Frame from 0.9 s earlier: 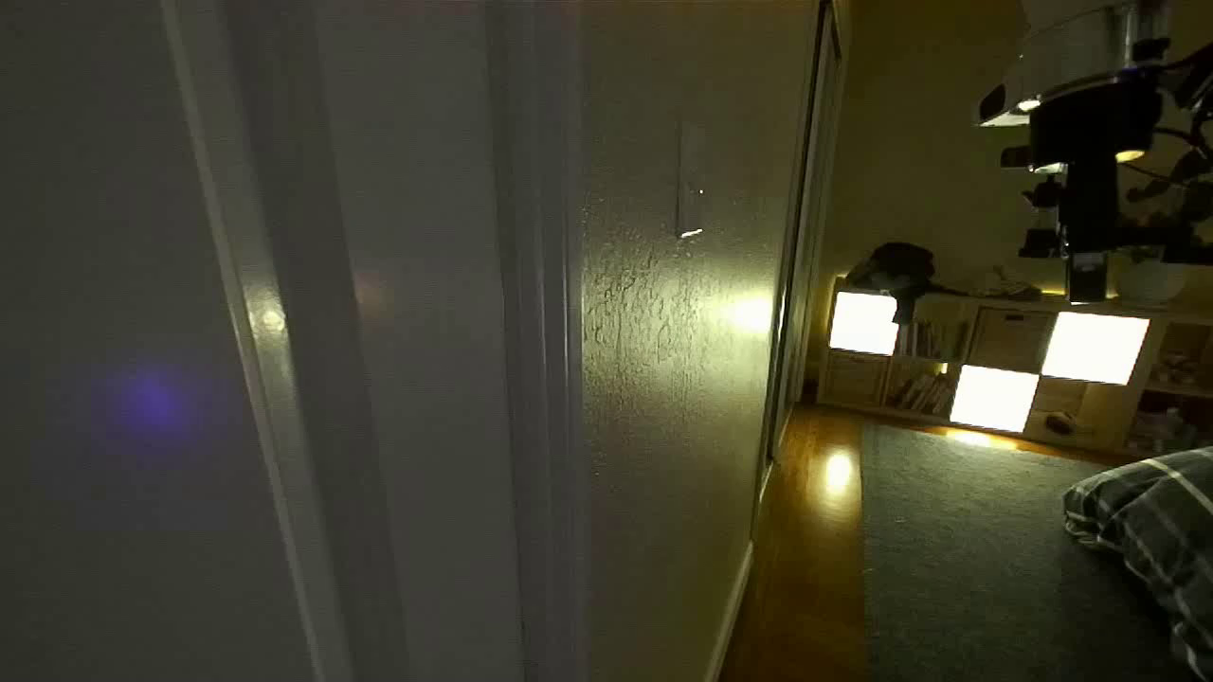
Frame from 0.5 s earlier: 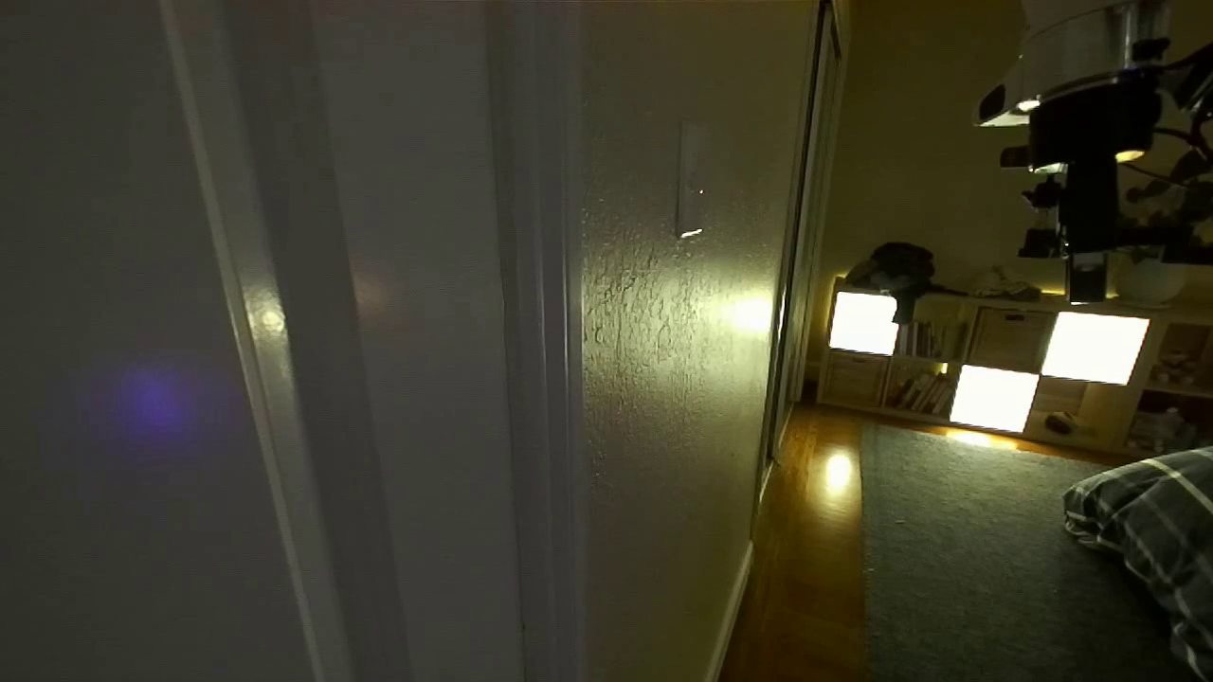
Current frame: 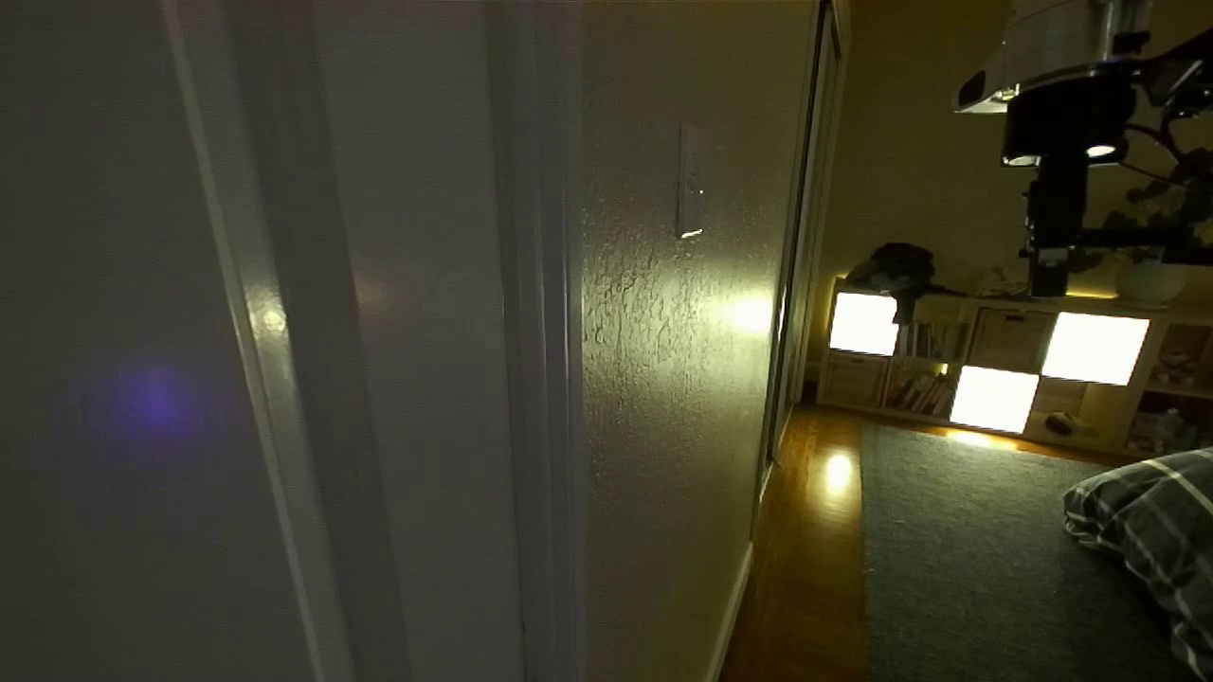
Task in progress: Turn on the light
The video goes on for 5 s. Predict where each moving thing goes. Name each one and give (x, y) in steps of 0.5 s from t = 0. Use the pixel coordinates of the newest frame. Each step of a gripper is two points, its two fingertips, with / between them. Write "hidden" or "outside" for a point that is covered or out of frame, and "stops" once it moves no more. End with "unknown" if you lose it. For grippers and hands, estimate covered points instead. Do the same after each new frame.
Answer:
gripper: (1040, 295)/(1045, 300) (900, 275)/(893, 284) (827, 255)/(813, 265) (796, 246)/(780, 250) (739, 216)/(723, 220) (702, 207)/(694, 209) (705, 213)/(704, 213) (702, 202)/(701, 202) (703, 216)/(701, 217) (701, 229)/(700, 229) (697, 215)/(695, 215)

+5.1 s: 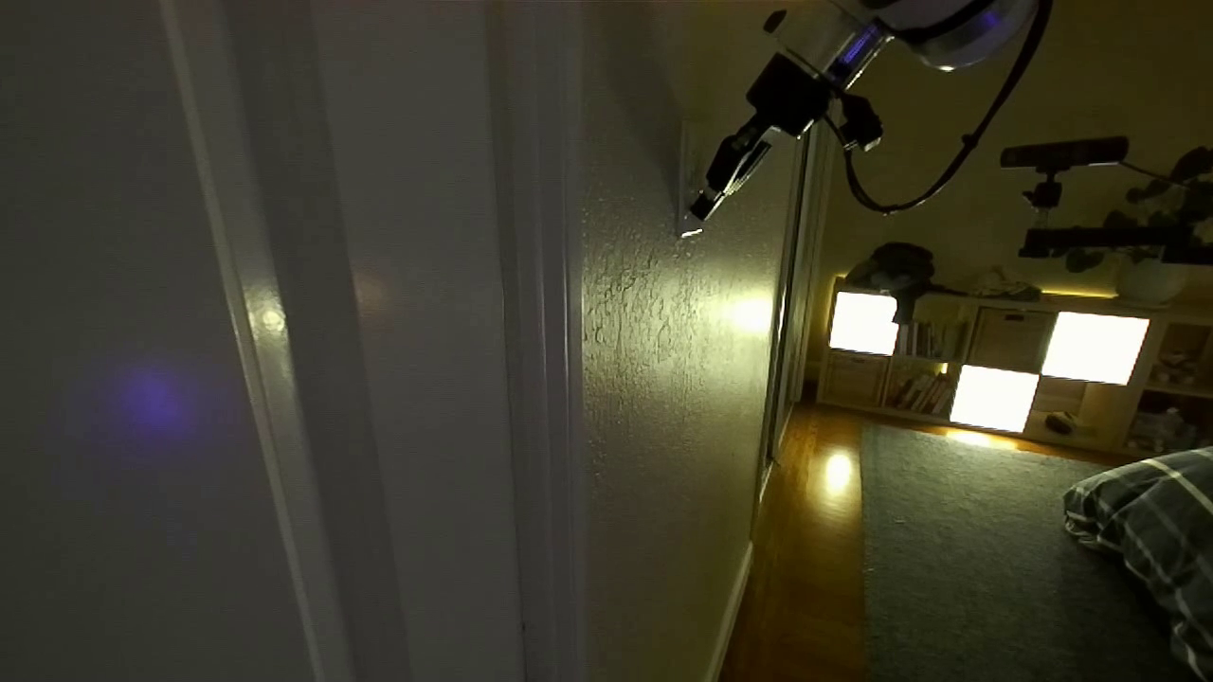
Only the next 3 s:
gripper: (697, 215)/(695, 215) (699, 205)/(697, 205) (700, 192)/(698, 192) (730, 253)/(729, 253) (801, 285)/(801, 285) (837, 269)/(836, 272) (852, 262)/(851, 266)

